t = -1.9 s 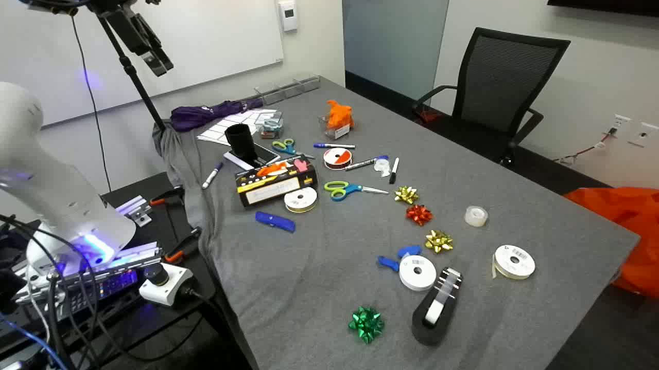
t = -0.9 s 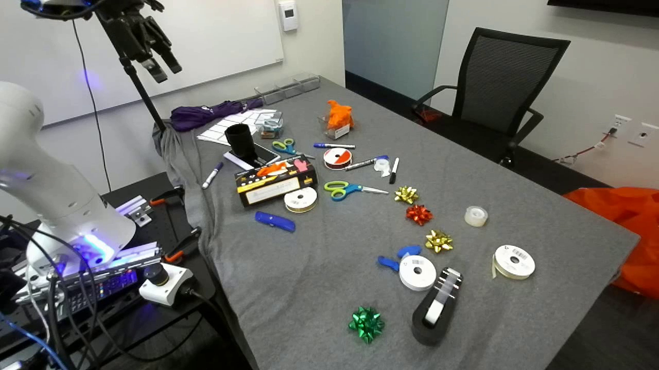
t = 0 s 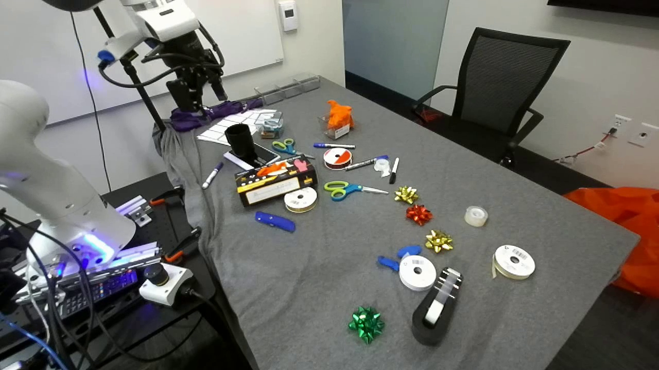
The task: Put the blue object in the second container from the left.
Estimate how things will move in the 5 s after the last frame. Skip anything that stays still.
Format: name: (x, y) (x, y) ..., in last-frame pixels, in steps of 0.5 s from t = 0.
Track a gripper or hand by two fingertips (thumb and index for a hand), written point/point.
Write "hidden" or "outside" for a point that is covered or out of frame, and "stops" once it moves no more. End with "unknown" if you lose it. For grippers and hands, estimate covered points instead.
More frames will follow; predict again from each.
gripper: (208, 122)/(222, 100) (226, 122)/(236, 97) (230, 126)/(240, 101) (246, 164)/(261, 139) (252, 191)/(267, 169) (268, 205)/(279, 182) (268, 206)/(279, 184) (269, 217)/(280, 194) (270, 227)/(280, 206) (269, 234)/(279, 212) (271, 237)/(279, 217)

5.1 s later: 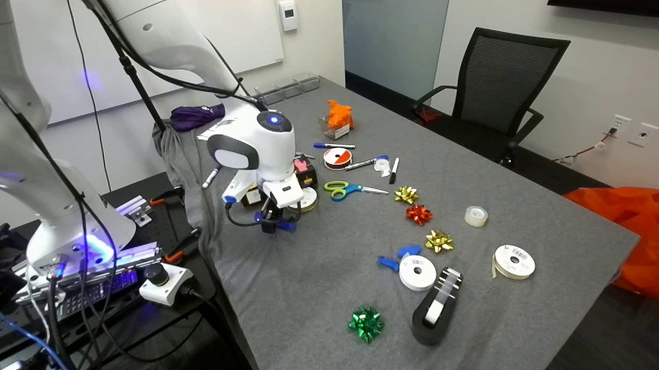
blue utility knife: (275, 221) (276, 221) (277, 222) (277, 222) (274, 219) (269, 211) (267, 204) (264, 195) (261, 191) (262, 193) (266, 205)
gripper: (272, 235)/(279, 218) (276, 229)/(279, 220) (277, 227)/(279, 221) (277, 226)/(279, 222) (276, 226)/(278, 222) (271, 211)/(273, 206) (269, 206)/(271, 201) (270, 199)/(272, 194) (268, 192)/(270, 187) (267, 196)/(269, 191) (269, 207)/(271, 203)

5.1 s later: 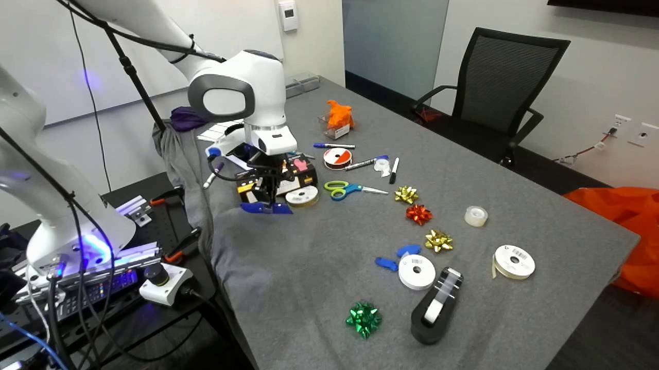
blue utility knife: (267, 209) (271, 218) (279, 196) (277, 167) (276, 149) (274, 140) (272, 124) (274, 114) (272, 110) (270, 116) (269, 115)
gripper: (270, 210)/(272, 206) (275, 219)/(278, 217) (281, 200)/(284, 196) (280, 171)/(283, 167) (278, 155)/(281, 151) (277, 150)/(280, 146) (265, 122)/(269, 119) (274, 117)/(278, 115) (271, 111)/(275, 109) (269, 118)/(273, 117) (268, 116)/(272, 114)

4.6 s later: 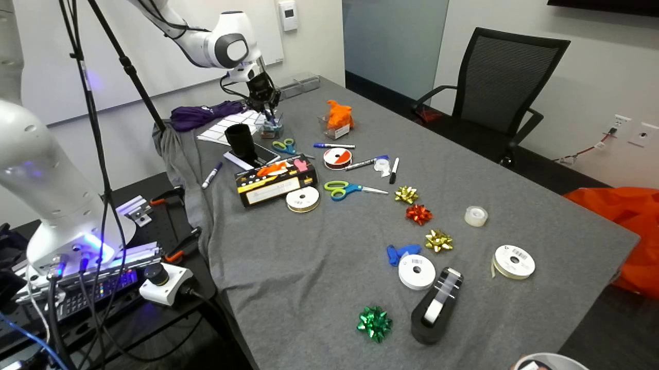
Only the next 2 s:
human hand: outside (532, 365)/(505, 368) (526, 367)/(493, 365) (518, 369)/(478, 360) outside

